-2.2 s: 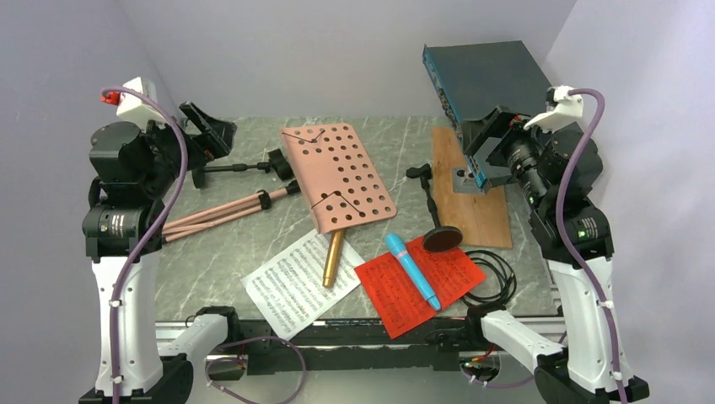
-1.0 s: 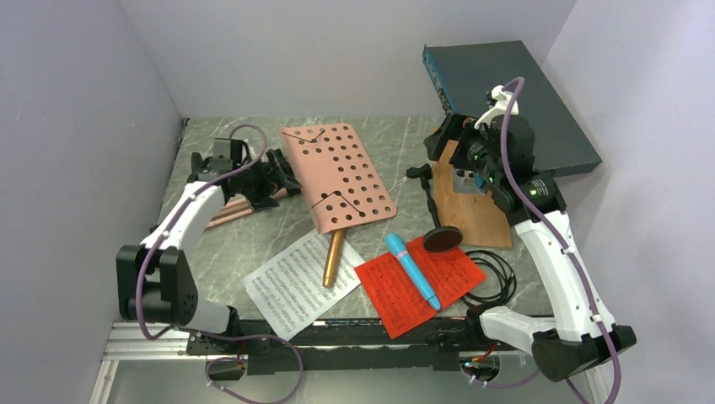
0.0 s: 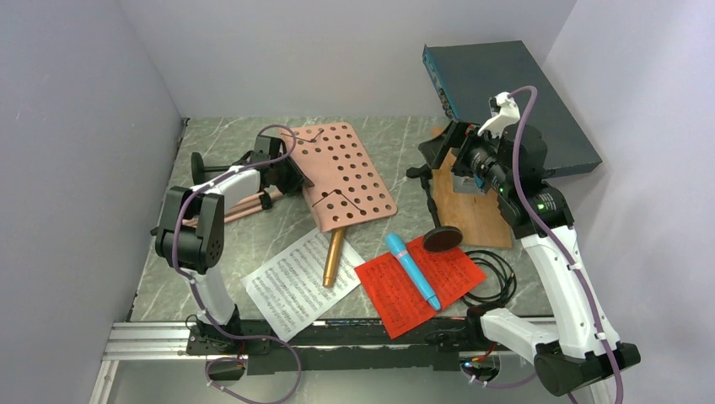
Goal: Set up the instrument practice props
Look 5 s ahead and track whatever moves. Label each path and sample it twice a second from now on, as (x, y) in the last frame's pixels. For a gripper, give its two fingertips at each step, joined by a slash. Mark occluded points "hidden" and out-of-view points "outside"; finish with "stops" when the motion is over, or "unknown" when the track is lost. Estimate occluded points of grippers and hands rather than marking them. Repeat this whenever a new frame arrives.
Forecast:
pink music stand: (304, 184) (308, 180) (316, 151) (316, 117) (314, 102) (311, 92) (307, 86) (302, 87) (296, 86) (290, 86) (298, 83)
robot's left gripper: (307, 189)/(312, 184) (306, 185)/(311, 179) (303, 157)/(308, 151) (297, 125)/(301, 119) (290, 106)/(292, 100) (291, 100)/(292, 94) (290, 88)/(290, 83) (276, 133)/(286, 120) (234, 187)/(262, 176) (250, 181)/(278, 176) (275, 157)/(286, 156)
robot's right gripper: (422, 144)/(453, 148) (415, 148)/(445, 151) (400, 150)/(426, 152) (398, 127)/(422, 134) (385, 112)/(400, 120) (371, 88)/(380, 93) (366, 65)/(366, 65) (354, 74)/(355, 74) (353, 64)/(353, 64) (349, 66)/(349, 66) (354, 65)/(355, 64)

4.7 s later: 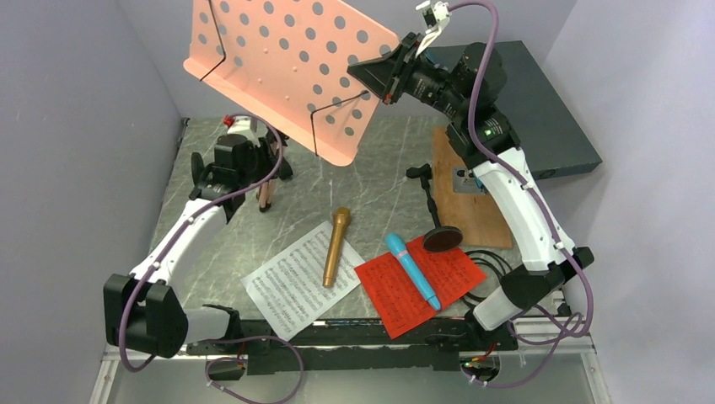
pink music stand: (289, 86) (306, 80) (316, 81) (330, 84) (330, 89) (325, 86) (321, 86) (313, 85) (287, 104) (280, 110) (293, 103)
robot's left gripper: (264, 164)/(277, 162) (291, 151)/(300, 150) (305, 151)/(313, 151) (309, 153)/(317, 153) (309, 154)/(317, 155) (305, 155)/(327, 156) (302, 147)/(324, 150) (309, 143)/(310, 143) (299, 153)/(301, 153) (317, 158)/(319, 159) (322, 158)/(325, 159)
robot's right gripper: (349, 67)/(350, 66) (358, 63)/(358, 62) (356, 64)/(366, 57) (368, 67)/(400, 56) (382, 58)/(395, 52) (360, 53)/(371, 45) (349, 55)/(357, 47) (339, 54)/(348, 45) (349, 71)/(373, 53) (345, 126)/(366, 114) (327, 126)/(341, 113)

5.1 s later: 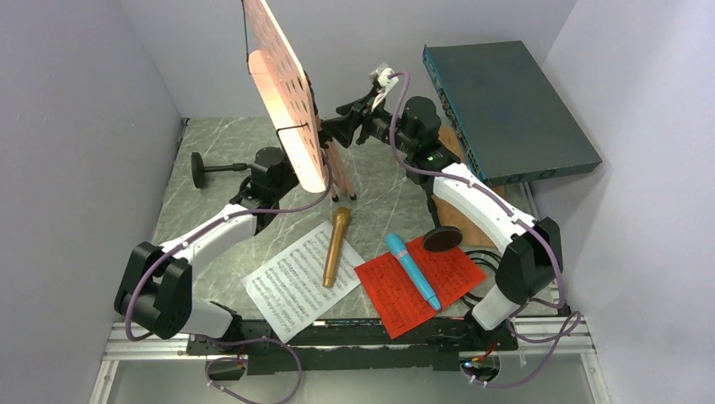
pink music stand: (297, 100) (312, 98) (323, 95) (324, 96) (342, 93) (358, 87) (350, 85) (351, 86) (349, 91) (336, 92) (324, 93)
robot's left gripper: (324, 158)/(327, 159) (332, 159)/(334, 161) (330, 160)/(340, 165) (331, 164)/(333, 165) (331, 168)/(334, 170) (334, 162)/(336, 164) (328, 157)/(344, 162) (338, 148)/(352, 151) (320, 159)/(331, 160) (319, 165)/(332, 165) (316, 171)/(329, 172)
robot's right gripper: (320, 124)/(335, 110) (312, 112)/(324, 103) (316, 106)/(324, 101) (316, 109)/(323, 103) (328, 105)/(335, 99) (331, 95)/(338, 90) (330, 87)/(336, 81) (329, 86)/(335, 79) (326, 65)/(332, 58) (317, 60)/(324, 54) (306, 59)/(314, 54)

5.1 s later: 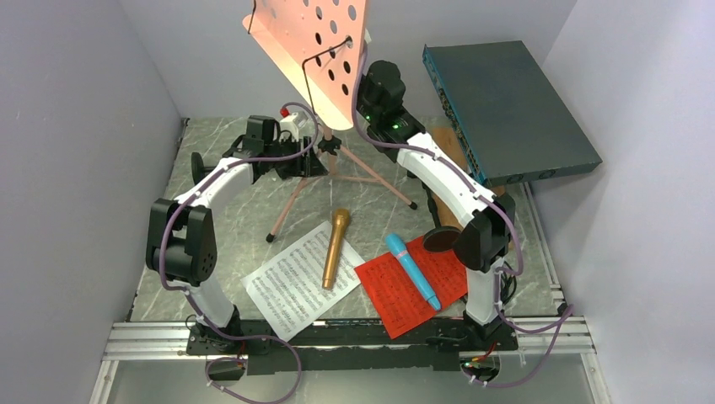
pink music stand: (322, 93) (329, 95) (336, 95) (338, 95) (338, 95) (338, 95) (337, 95) (340, 94) (344, 95) stops
robot's right gripper: (307, 60)/(315, 55) (316, 68)/(325, 63) (324, 66)/(347, 56) (365, 96)/(397, 87) (353, 161)/(374, 157) (339, 158)/(354, 159) (336, 151)/(350, 153) (340, 148)/(344, 151) (348, 150)/(357, 156) (350, 151)/(363, 160) (365, 150)/(377, 155)

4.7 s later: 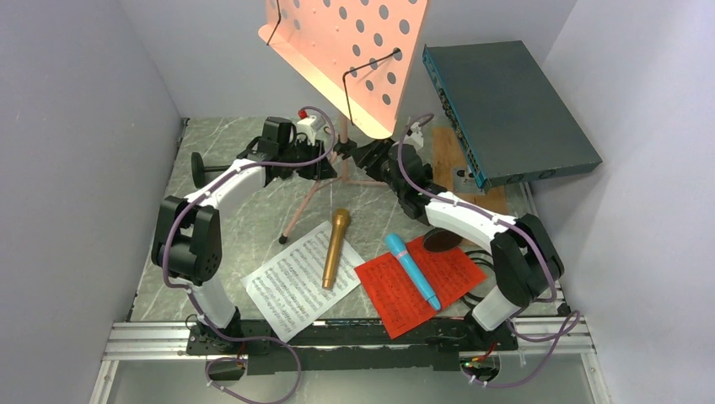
pink music stand: (347, 94) (347, 94) (347, 94) (347, 94) (347, 94) (346, 93) (341, 90) (338, 89) stops
robot's right gripper: (354, 151)/(365, 158) (366, 154)/(378, 157) (353, 188)/(372, 170) (343, 166)/(353, 147) (342, 166)/(347, 150) (344, 152)/(345, 152) (340, 152)/(341, 152) (337, 150)/(349, 155) (342, 146)/(350, 148) (344, 143)/(346, 144) (354, 169)/(361, 170)

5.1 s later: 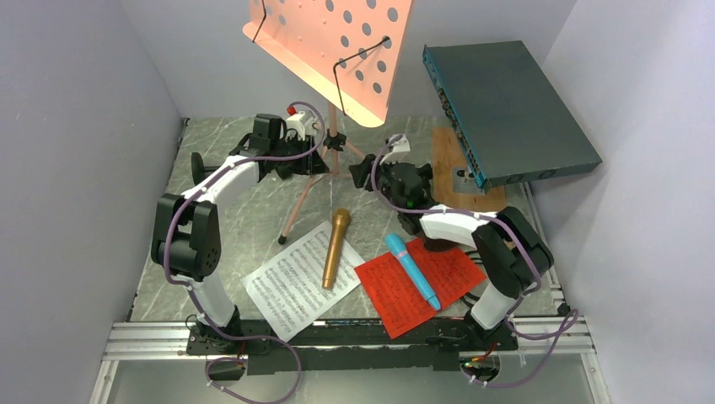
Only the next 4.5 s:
robot's right gripper: (350, 167)/(365, 165) (335, 154)/(356, 144) (326, 146)/(343, 139) (339, 136)/(345, 135) (340, 145)/(360, 143) (329, 150)/(350, 142) (325, 143)/(342, 137) (329, 141)/(342, 137) (331, 147)/(343, 144) (333, 146)/(336, 147)

